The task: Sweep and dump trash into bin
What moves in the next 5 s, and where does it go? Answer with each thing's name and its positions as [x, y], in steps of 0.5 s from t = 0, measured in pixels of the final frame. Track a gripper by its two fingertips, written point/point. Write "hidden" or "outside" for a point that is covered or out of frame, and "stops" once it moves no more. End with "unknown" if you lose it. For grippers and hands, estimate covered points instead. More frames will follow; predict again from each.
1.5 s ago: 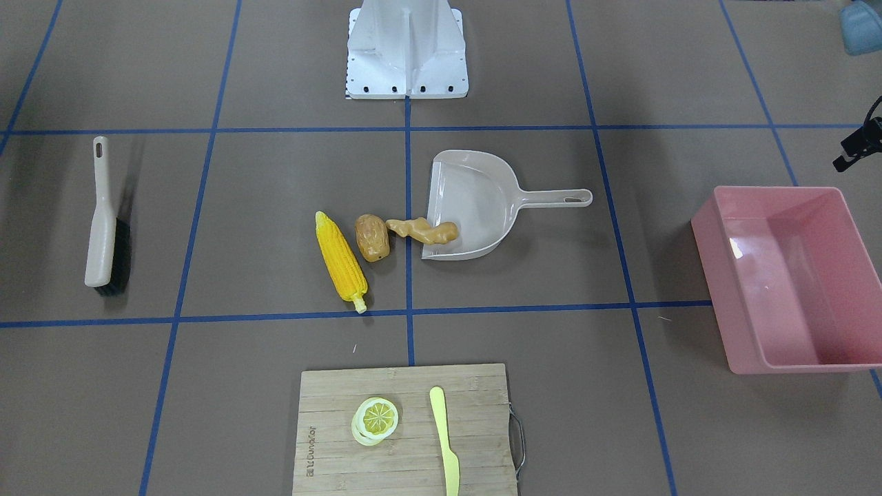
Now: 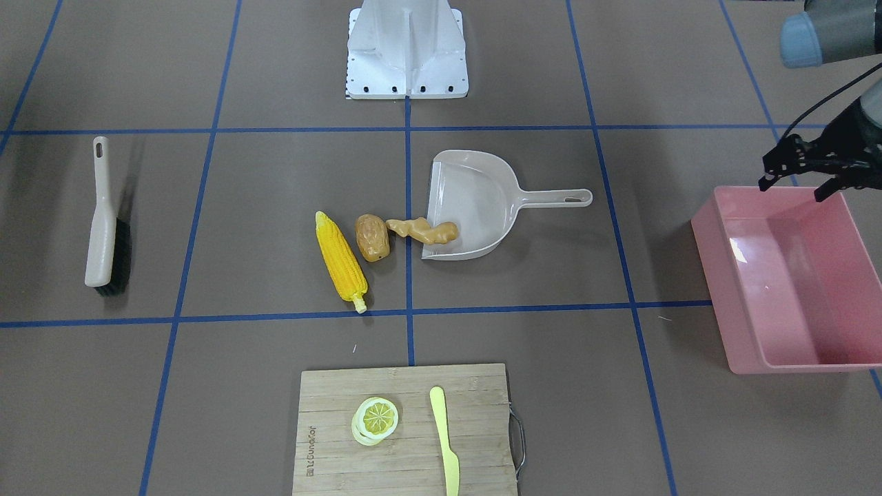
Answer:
white brush with black bristles: [105, 227] [105, 227] [105, 227] [105, 227] [105, 227] [105, 227] [105, 227] [101, 228] [93, 228] [85, 228] [103, 238]
robot's left gripper: [807, 198]/[754, 188] [695, 188]/[646, 165] [652, 196]/[618, 162] [614, 219]/[599, 180] [586, 217]/[575, 177] [582, 223]/[572, 183] [571, 215]/[562, 173] [561, 209]/[554, 167] [563, 203]/[556, 162] [561, 199]/[553, 157] [556, 194]/[547, 153]
robot's right gripper: outside outside outside [66, 180]/[12, 187] [117, 171]/[68, 178] [131, 171]/[82, 178] [137, 174]/[89, 180] [140, 175]/[104, 179] [133, 174]/[120, 175] [123, 171]/[109, 172] [120, 181]/[106, 182]

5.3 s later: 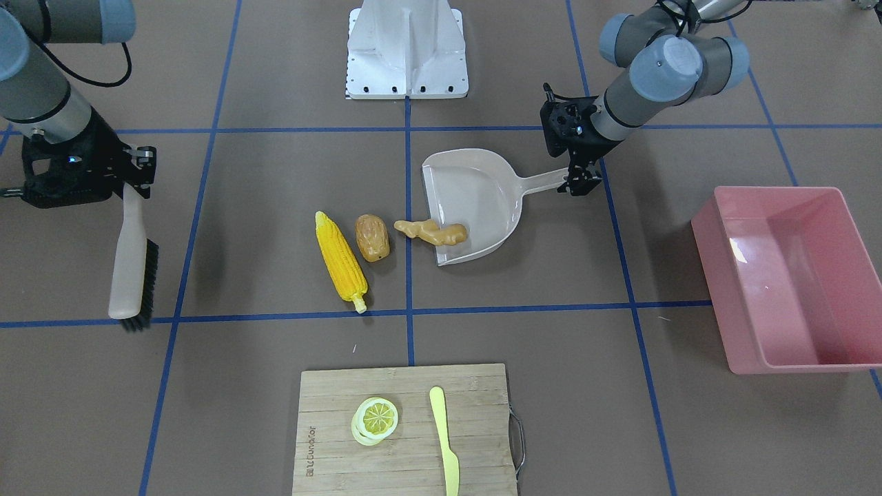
yellow corn cob: [340, 260] [340, 260] [340, 260] [341, 260] [368, 256] [400, 247] [429, 238] [447, 234] [465, 231] [468, 231] [459, 231]
brown potato: [372, 237] [372, 237] [372, 237] [372, 237] [389, 232] [415, 218] [443, 202] [465, 194] [487, 185] [497, 182] [498, 183]
tan ginger root: [433, 233] [433, 233] [433, 233] [433, 233] [437, 231] [453, 226] [472, 221] [485, 222] [497, 223] stops
white brush with black bristles: [132, 249] [227, 230] [253, 234] [273, 240] [329, 234] [371, 223] [403, 210] [423, 199] [443, 188] [444, 184] [430, 183]
robot's left gripper: [559, 190]/[550, 150] [560, 188]/[551, 149] [560, 193]/[549, 155] [562, 199]/[549, 163] [563, 198]/[551, 162] [568, 199]/[555, 163] [570, 199]/[557, 163] [571, 198]/[559, 164] [571, 194]/[561, 168] [565, 182]/[564, 179] [564, 180]/[563, 179]
robot's right gripper: [151, 190]/[135, 192] [230, 172]/[215, 175] [266, 173]/[252, 176] [285, 185]/[271, 187] [330, 180]/[317, 183] [368, 177]/[356, 180] [400, 161]/[388, 164] [426, 144]/[414, 148] [448, 136]/[437, 140] [455, 132]/[443, 136] [438, 138]/[427, 142]

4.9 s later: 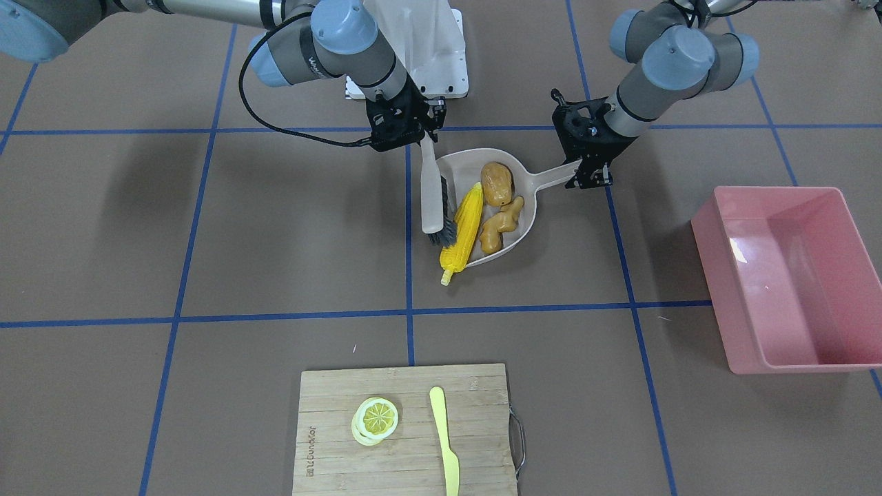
yellow corn cob: [462, 231] [451, 230] [444, 229] [444, 229] [444, 229] [447, 223] [451, 218] [475, 203] [482, 199] [477, 198] [469, 195]
tan ginger root: [500, 225] [500, 225] [500, 225] [501, 225] [502, 225] [502, 225] [502, 224] [514, 209] [517, 204] [513, 203] [507, 202]
white brush with black bristles: [433, 185] [420, 175] [407, 176] [391, 197] [376, 219] [404, 220] [436, 220] [458, 199] [461, 188] [432, 184] [387, 181]
robot's right gripper: [440, 138]/[428, 141] [426, 126]/[414, 129] [400, 121]/[388, 124] [361, 133]/[349, 137] [369, 163]/[357, 166] [382, 183]/[370, 185] [426, 172]/[413, 174] [454, 151]/[442, 154] [460, 141]/[448, 144] [441, 138]/[429, 141] [413, 127]/[401, 130]

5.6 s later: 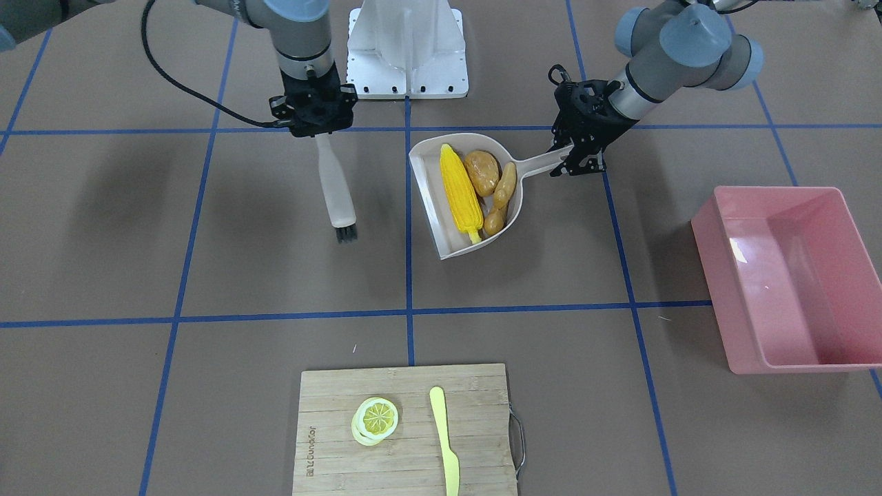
yellow corn cob: [460, 192] [555, 208] [650, 224] [716, 231] [759, 230] [811, 229] [863, 227] [871, 220] [877, 215] hidden hidden
brown potato: [480, 172] [565, 181] [649, 189] [709, 192] [751, 190] [808, 192] [865, 193] hidden hidden hidden hidden
tan ginger root: [500, 200] [598, 207] [695, 214] [760, 215] [792, 211] hidden hidden hidden hidden hidden hidden
white dustpan: [478, 190] [572, 204] [665, 218] [728, 223] [768, 222] [817, 225] [865, 227] stops
white brush with black bristles: [333, 178] [224, 195] [115, 211] [50, 211] [25, 201] [21, 210] [16, 218] stops
robot's left gripper: [549, 169]/[548, 168] [608, 179]/[607, 178] [723, 170]/[722, 169] [796, 151]/[795, 150] [836, 152]/[834, 151] outside outside outside outside outside outside
robot's right gripper: [337, 128]/[324, 131] [240, 147]/[225, 149] [140, 159]/[124, 160] [76, 148]/[62, 149] [47, 149]/[33, 150] [45, 158]/[31, 159] [49, 165]/[33, 166] [49, 171]/outside [4, 199]/outside outside outside

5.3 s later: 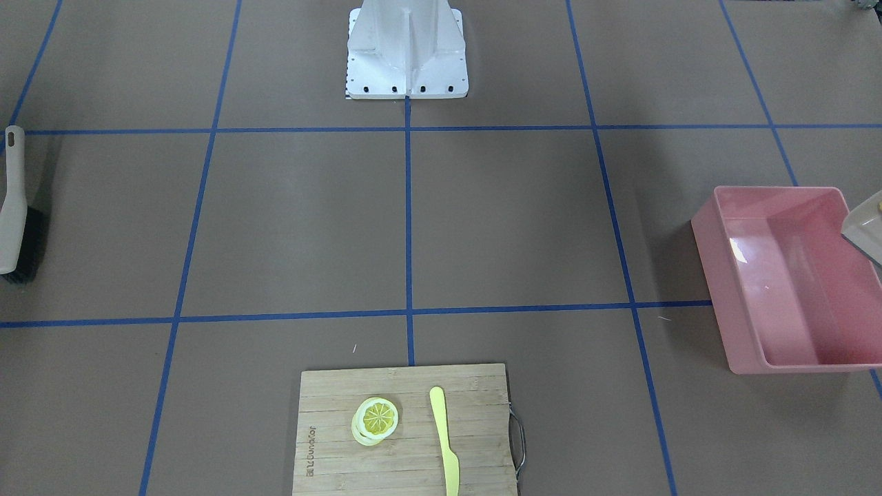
white dustpan: [872, 227] [874, 230] [875, 232] [877, 234] hidden hidden hidden hidden [802, 237] [715, 219] [610, 198]
robot's left gripper: outside outside outside outside outside outside outside outside outside [745, 172]/[744, 171] [618, 170]/[617, 168]

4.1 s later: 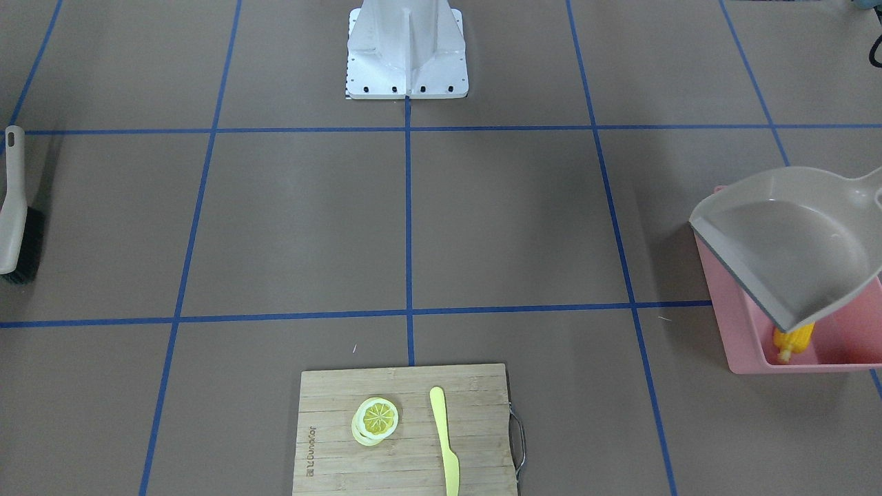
white dustpan: [802, 237] [697, 216] [592, 194] [512, 183] [497, 197] [483, 210] [477, 216] stops
robot's left gripper: outside [717, 171]/[717, 170] [604, 171]/[604, 170] [558, 185]/[558, 183] [552, 203]/[552, 202] [543, 210]/[542, 200] [550, 220]/[545, 176] [710, 235]/[672, 195] outside/[826, 197] outside/[867, 186] outside

